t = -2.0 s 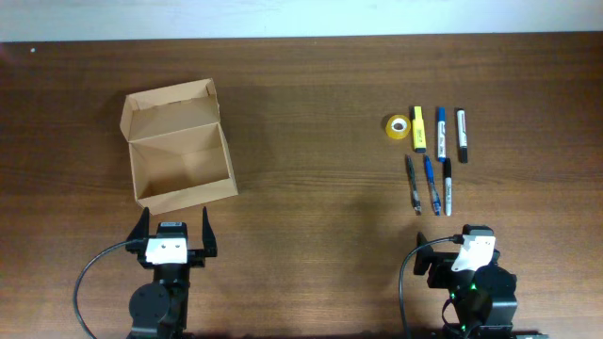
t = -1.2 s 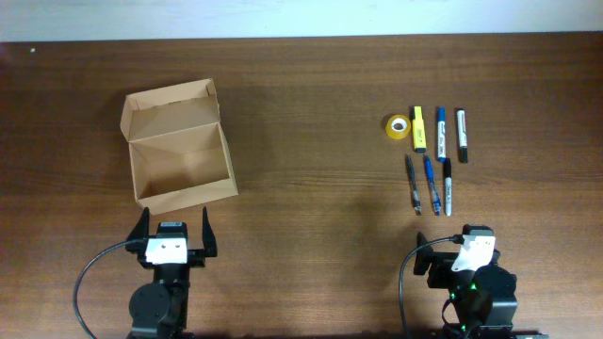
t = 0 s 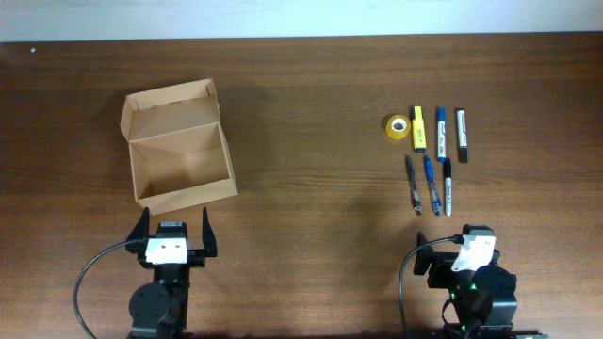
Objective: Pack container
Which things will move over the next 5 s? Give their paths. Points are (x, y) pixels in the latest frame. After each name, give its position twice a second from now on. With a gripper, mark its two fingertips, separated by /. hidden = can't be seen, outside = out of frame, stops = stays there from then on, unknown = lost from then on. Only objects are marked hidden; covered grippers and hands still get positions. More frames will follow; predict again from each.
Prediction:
robot's left gripper: (149, 210)/(203, 209) (149, 210)/(203, 209) (149, 210)/(203, 209) (149, 210)/(203, 209) (149, 210)/(203, 209) (149, 210)/(203, 209) (148, 211)/(201, 209) (156, 208)/(209, 212) (155, 144)/(210, 150) (174, 120)/(225, 129) (185, 143)/(230, 134)
robot's right gripper: (421, 235)/(467, 236) (421, 235)/(467, 236) (421, 235)/(467, 236) (421, 235)/(467, 236) (428, 233)/(476, 237) (429, 233)/(476, 237) (425, 225)/(472, 227) (418, 225)/(461, 229) (421, 210)/(467, 216) (464, 157)/(513, 171) (477, 161)/(524, 178)

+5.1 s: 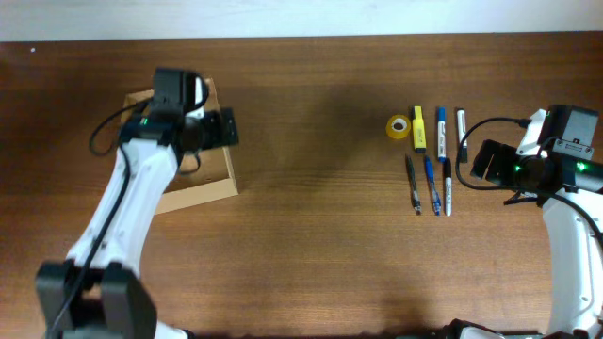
open cardboard box: (179, 147) (177, 147) (175, 148) (207, 114) (247, 103) (268, 115) (280, 122) (291, 130) stops
robot's left gripper: (190, 136)/(232, 127) (208, 151)/(235, 142) (224, 151)/(224, 151) (245, 123)/(245, 123) (301, 124)/(302, 124) (331, 140)/(331, 140) (338, 146)/(338, 146) (324, 144)/(348, 145) (325, 100)/(357, 103) (188, 66)/(226, 57) (104, 82)/(154, 60)
robot's right gripper: (477, 161)/(524, 178) (476, 162)/(524, 179) (476, 163)/(524, 179) (477, 163)/(525, 180) (525, 175)/(572, 203) (542, 182)/(588, 214) (542, 182)/(588, 214) (542, 182)/(588, 214) (535, 171)/(578, 202) (471, 141)/(504, 161) (390, 120)/(426, 126)

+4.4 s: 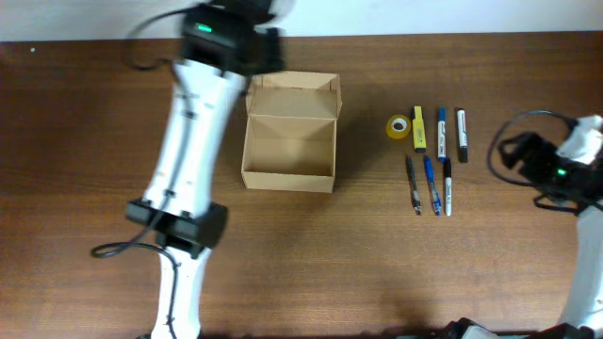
yellow tape roll: (398, 126) (398, 126) (398, 126) (397, 127) (397, 128) (399, 134) (399, 139) (396, 142) hidden hidden hidden
robot's left gripper: (222, 62)/(258, 57) (111, 81)/(161, 59) (102, 83)/(152, 60) stops
robot's right gripper: (494, 144)/(527, 168) (396, 124)/(433, 130) (382, 118)/(414, 122) (369, 121)/(400, 122) (367, 125)/(397, 126) (369, 132)/(399, 132) (383, 142)/(393, 142) (391, 146)/(391, 146) (398, 99)/(398, 99) (319, 86)/(319, 86) (287, 137)/(287, 136)

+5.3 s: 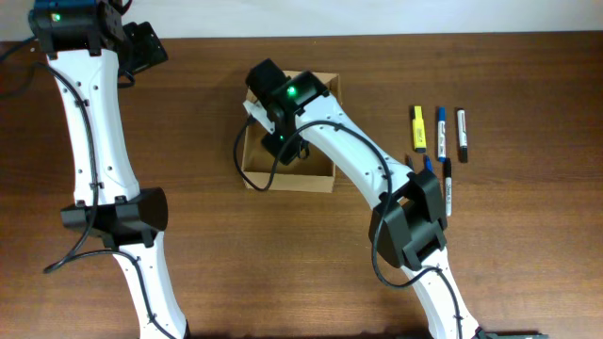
yellow highlighter: (418, 129) (418, 129) (418, 129) (418, 129) (418, 129) (418, 129) (412, 129) (413, 129) (414, 131) (420, 107) (402, 90)
robot's right gripper: (287, 150)/(287, 150) (290, 167)/(296, 161) (283, 119)/(291, 112) (420, 64)/(436, 63) (418, 114)/(435, 115) (408, 129)/(427, 130) (404, 137)/(421, 138) (405, 136)/(421, 137) (412, 136)/(417, 137) (419, 130)/(421, 131) (391, 67)/(393, 66)

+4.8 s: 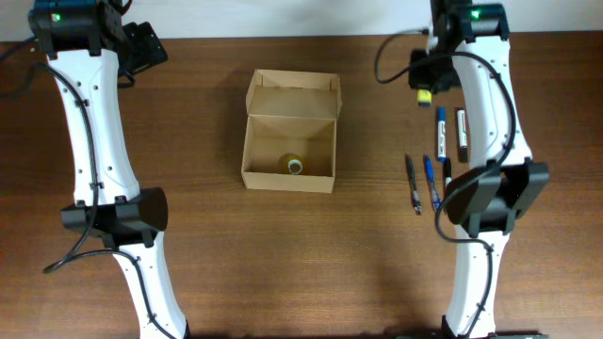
yellow highlighter: (424, 79) (369, 107) (314, 134) (283, 151) stops
robot's right gripper: (420, 84)/(422, 84) (316, 96)/(317, 94) (288, 144)/(288, 142) (297, 155)/(297, 153) (297, 157)/(297, 148) (295, 125)/(301, 110) (432, 27)/(458, 17) (448, 105)/(469, 105) (433, 130)/(449, 131) (431, 134)/(445, 137) (441, 138)/(442, 138)

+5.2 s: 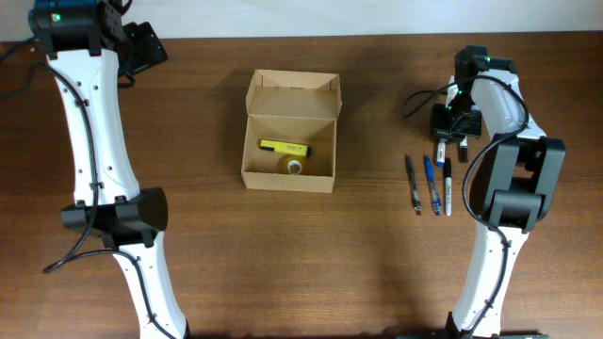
white marker with blue cap: (443, 139) (426, 55) (294, 97) (297, 137) (298, 144) (299, 150) (301, 156) stops
white marker with black cap: (462, 135) (462, 135) (462, 135) (462, 135) hidden hidden hidden (462, 135) (462, 135) (462, 135) (456, 102)
robot's right gripper: (440, 142)/(441, 142) (417, 53)/(418, 53) (295, 105)/(295, 104) (297, 138)/(297, 138) (301, 162)/(304, 146) (291, 135)/(299, 114) (380, 28)/(419, 9) (475, 111)/(503, 113) (455, 116)/(481, 118) (445, 135)/(467, 137) (454, 140)/(460, 141)

